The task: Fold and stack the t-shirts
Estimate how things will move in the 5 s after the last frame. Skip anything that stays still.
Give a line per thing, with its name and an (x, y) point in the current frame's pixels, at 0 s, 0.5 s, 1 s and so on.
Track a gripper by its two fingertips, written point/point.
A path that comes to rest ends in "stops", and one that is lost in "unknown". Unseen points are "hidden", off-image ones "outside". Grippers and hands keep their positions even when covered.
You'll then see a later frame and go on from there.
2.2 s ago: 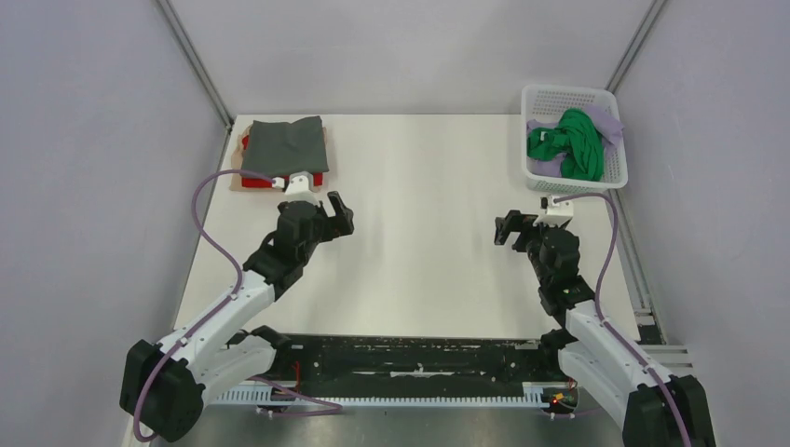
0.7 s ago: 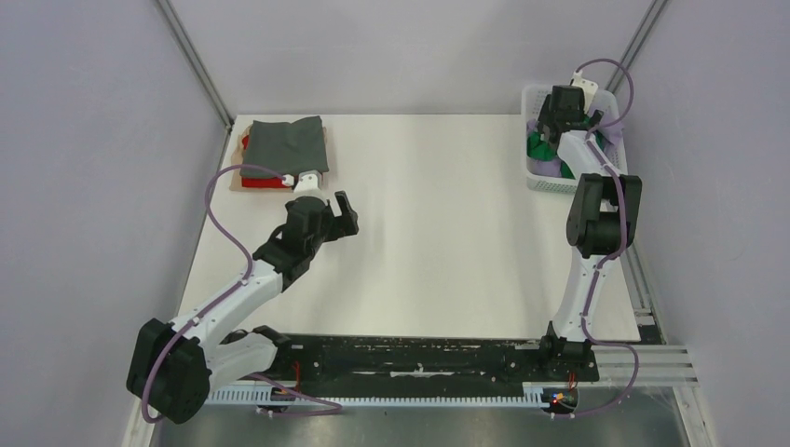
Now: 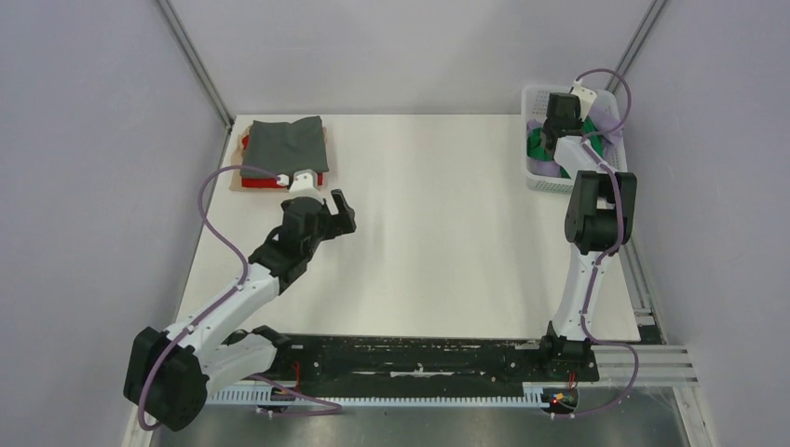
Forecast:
green t-shirt: (570, 143) (564, 134) (471, 90) (413, 181) (409, 243) (409, 243) (408, 242) (407, 239) (389, 233) (383, 225) (395, 217)
robot's left gripper: (319, 217)/(352, 210) (318, 216)/(351, 209) (318, 215)/(351, 208) (297, 222)/(330, 209) (302, 239)/(334, 225) (333, 270)/(359, 260) (354, 264)/(369, 259) (367, 255)/(367, 255) (322, 213)/(322, 213) (258, 178)/(258, 178) (232, 176)/(232, 176)
robot's right gripper: (561, 136)/(567, 139) (562, 125)/(563, 125) (502, 33)/(502, 33) (427, 108)/(441, 96) (464, 199)/(494, 195) (476, 237)/(508, 233) (479, 253)/(507, 249) (474, 261)/(478, 260) (480, 226)/(480, 226) (526, 165)/(527, 165) (563, 154)/(563, 154)

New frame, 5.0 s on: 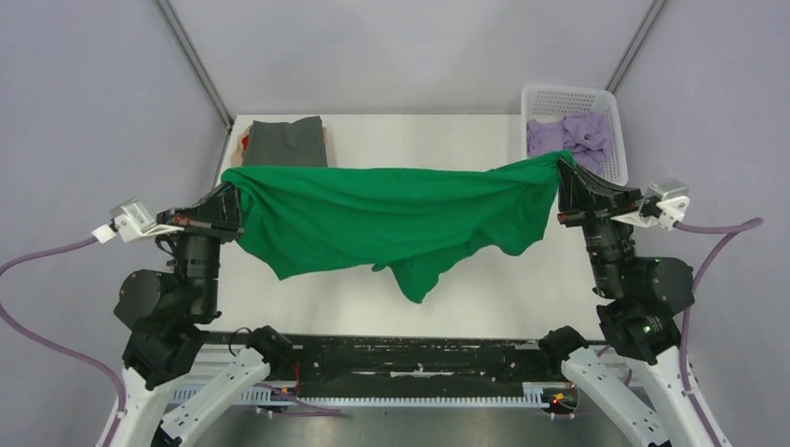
green t-shirt: (395, 217) (412, 242) stops
robot's left gripper: (233, 176)/(233, 176) (309, 202)/(309, 202) (299, 181)/(330, 168) (295, 246)/(326, 231) (304, 285)/(327, 273) (313, 282)/(329, 275) (325, 277)/(325, 277) (323, 258)/(323, 258) stops
robot's right gripper: (562, 154)/(563, 153) (511, 200)/(513, 200) (503, 183)/(539, 188) (516, 219)/(552, 229) (517, 226)/(553, 236) (519, 228)/(555, 237) (525, 232)/(561, 241) (507, 244)/(544, 248) (501, 262)/(517, 262) (499, 263)/(514, 263) (497, 258)/(506, 258)

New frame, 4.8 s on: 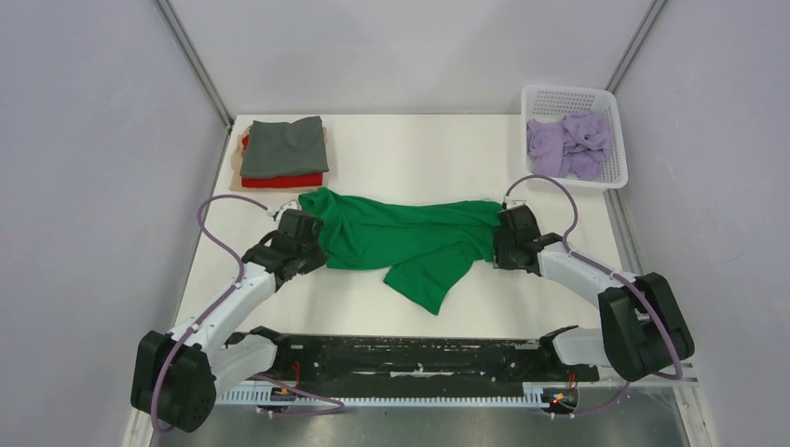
green t-shirt: (409, 241) (409, 240) (415, 232) (406, 196) (427, 240) (419, 282) (411, 303) (411, 304) (411, 303) stops
robot's left gripper: (324, 258)/(324, 258) (320, 257)/(320, 257) (306, 191)/(306, 191) (219, 161)/(219, 161) (162, 188)/(162, 188) (285, 156)/(285, 156) (290, 209)/(317, 193) (312, 207)/(340, 191) (325, 225)/(352, 211) stops
robot's right gripper: (498, 261)/(513, 261) (497, 253)/(498, 253) (512, 170)/(513, 170) (591, 97)/(592, 97) (723, 90)/(723, 89) (553, 125)/(553, 125) (478, 176)/(512, 174) (457, 209)/(488, 207) (438, 219)/(466, 216) (426, 186)/(454, 181) (424, 173)/(452, 164)

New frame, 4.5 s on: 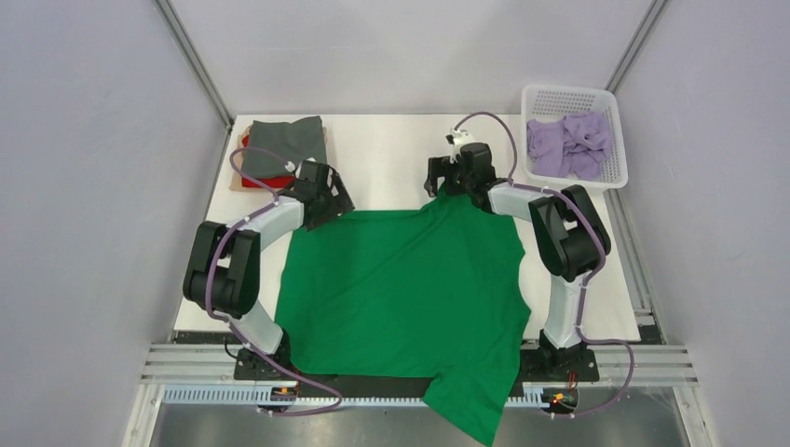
green t-shirt: (411, 298) (411, 297) (411, 297) (411, 292) (411, 290) (411, 290) (412, 288) (416, 271) (426, 242) (427, 233) (426, 225)
robot's left gripper: (322, 222)/(350, 208) (321, 221)/(350, 207) (325, 221)/(353, 208) (324, 200)/(351, 187) (324, 198)/(353, 187) (321, 219)/(351, 207) (332, 233)/(362, 223) (342, 212)/(371, 202) (354, 187)/(382, 178) (354, 167)/(381, 158) (358, 160)/(383, 150)
robot's right gripper: (426, 186)/(453, 180) (424, 172)/(452, 163) (439, 194)/(468, 185) (447, 201)/(477, 194) (454, 202)/(484, 198) (452, 206)/(484, 200) (445, 224)/(476, 219) (458, 207)/(490, 206) (466, 177)/(497, 179) (465, 160)/(495, 162) (463, 159)/(492, 159)

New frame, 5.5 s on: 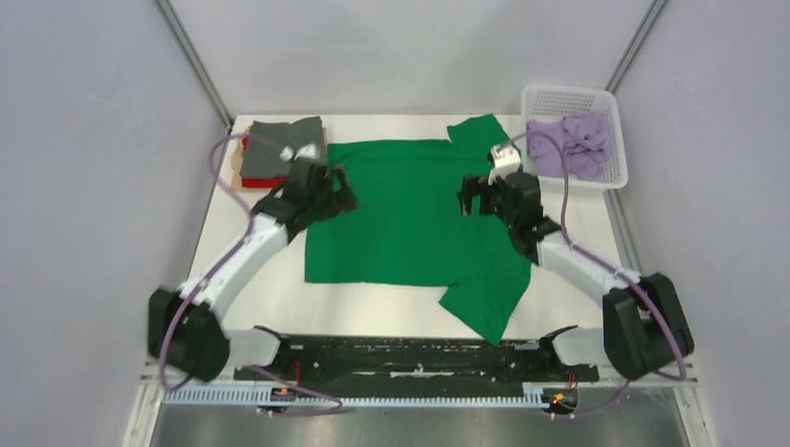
robot's left gripper: (323, 211)/(355, 200) (294, 287)/(323, 268) (303, 288)/(322, 274) (306, 281)/(318, 272) (313, 269)/(313, 269) (313, 267)/(313, 267) (314, 268)/(314, 268) (314, 270)/(314, 270) (313, 268)/(313, 268) (310, 275)/(310, 275) (308, 288)/(308, 288)
robot's right gripper: (459, 193)/(491, 185) (457, 223)/(487, 216) (460, 218)/(491, 211) (462, 219)/(493, 212) (465, 221)/(496, 215) (465, 259)/(497, 248) (478, 319)/(499, 308) (479, 324)/(497, 311) (480, 335)/(495, 321) (490, 332)/(490, 332) (495, 340)/(496, 340)

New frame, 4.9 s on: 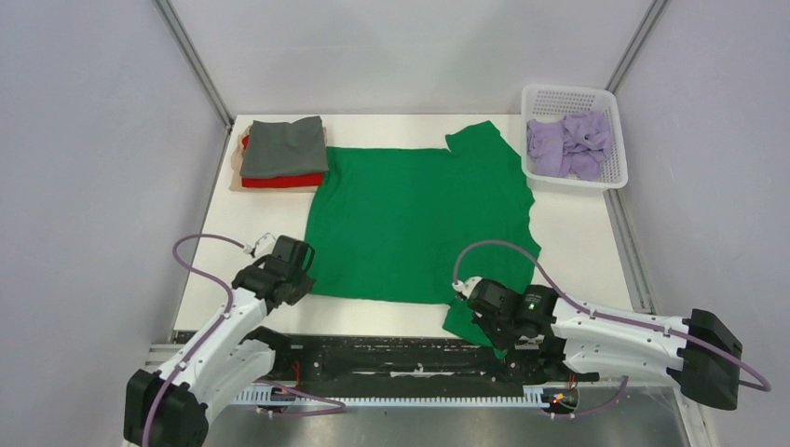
green t-shirt: (427, 227) (426, 222) (426, 210) (425, 204) (425, 200) (425, 200) (425, 200) (425, 206) (424, 221) (423, 239) (422, 252)
robot's left gripper: (306, 288)/(306, 288) (314, 277)/(314, 277) (313, 247)/(313, 247) (314, 225)/(314, 225) (314, 213)/(314, 213) (304, 219)/(327, 200) (309, 199)/(333, 177) (329, 223)/(352, 203) (320, 255)/(343, 235) (311, 286)/(334, 265) (309, 295)/(333, 273)
robot's right gripper: (495, 344)/(495, 344) (483, 299)/(484, 299) (484, 238)/(485, 238) (489, 212)/(489, 212) (496, 198)/(496, 198) (490, 191)/(493, 190) (481, 184)/(515, 178) (461, 232)/(493, 226) (463, 268)/(495, 258) (463, 289)/(495, 279) (465, 295)/(496, 284)

